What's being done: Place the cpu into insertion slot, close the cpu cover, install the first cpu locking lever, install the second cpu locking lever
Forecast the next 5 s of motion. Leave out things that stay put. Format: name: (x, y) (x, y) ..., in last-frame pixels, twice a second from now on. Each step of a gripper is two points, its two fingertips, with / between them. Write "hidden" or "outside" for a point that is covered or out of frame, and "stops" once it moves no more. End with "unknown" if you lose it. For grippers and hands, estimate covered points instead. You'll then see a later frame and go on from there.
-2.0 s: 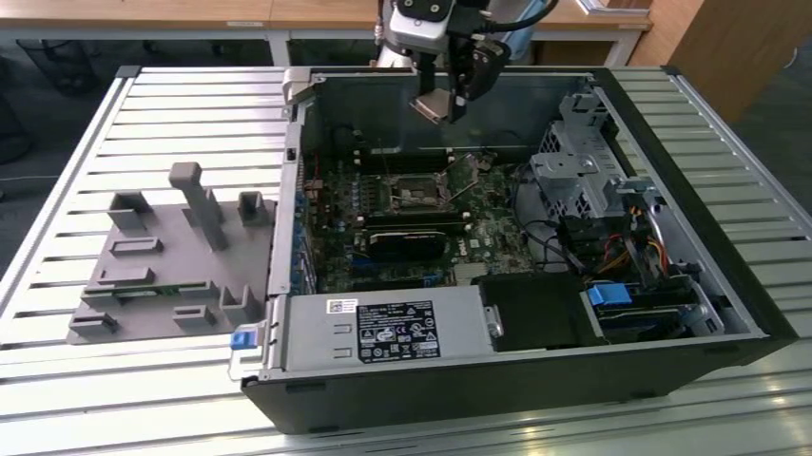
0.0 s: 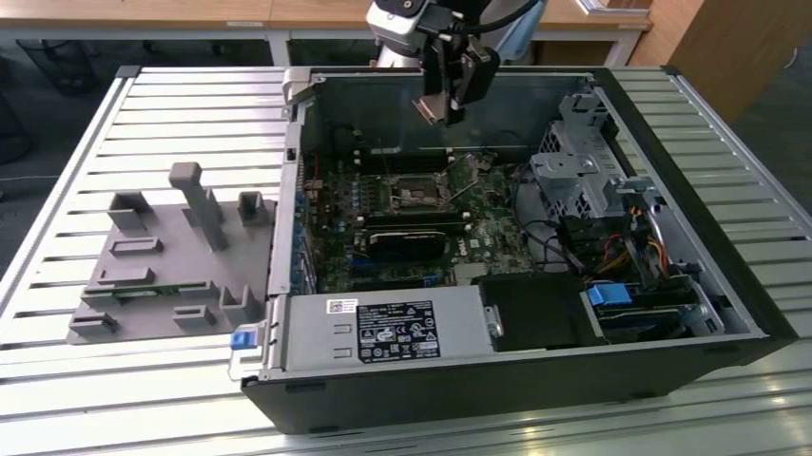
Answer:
square silver CPU: (436, 108) (437, 108) (438, 109) (438, 110) (439, 111) (439, 114) (438, 117) (437, 121) (436, 125) stops
gripper: (451, 134)/(432, 110) (450, 135)/(433, 111) (449, 136)/(435, 111) (449, 136)/(436, 112) (448, 138)/(437, 113) (447, 142)/(437, 117) (446, 145)/(436, 121) (445, 148)/(435, 124) (444, 151)/(434, 127) stops

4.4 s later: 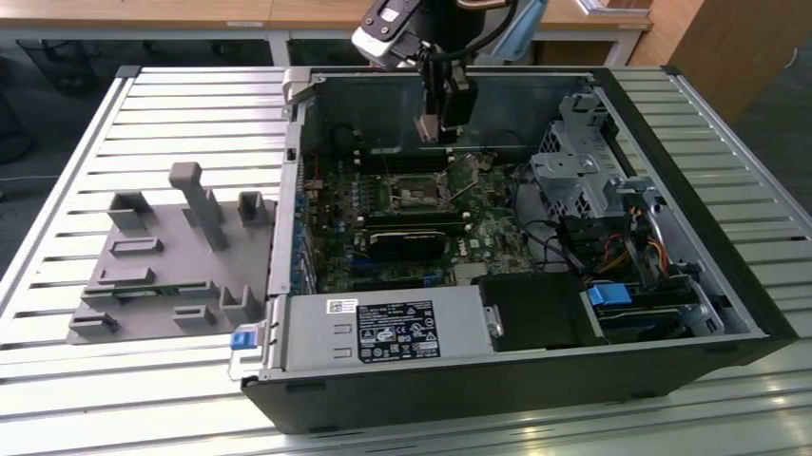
square silver CPU: (436, 128) (436, 129) (436, 131) (435, 132) (435, 133) (435, 134) (434, 135) (433, 138) (432, 140) (431, 143) (430, 147)
gripper: (444, 153)/(434, 129) (444, 155)/(434, 130) (443, 156)/(434, 132) (443, 157)/(433, 133) (442, 158)/(433, 134) (442, 159)/(433, 135) (441, 160)/(433, 136) (440, 161)/(432, 137) (439, 164)/(432, 141) (438, 168)/(431, 144) (437, 171)/(430, 148)

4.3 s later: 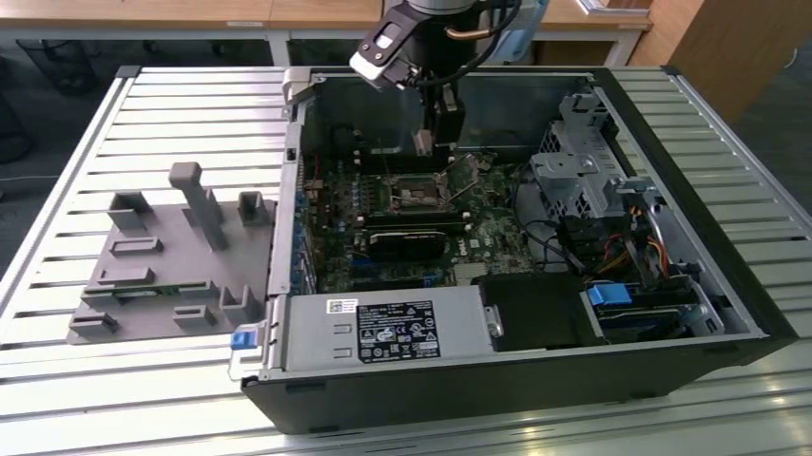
square silver CPU: (431, 142) (431, 146) (430, 150) (429, 154) (428, 158) (426, 162) (424, 166) (424, 168) stops
gripper: (438, 166)/(431, 143) (437, 170)/(431, 147) (436, 173)/(429, 150) (434, 178)/(428, 154) (433, 181)/(427, 158) (431, 185)/(425, 162) (429, 189)/(423, 166) (429, 191)/(423, 168) stops

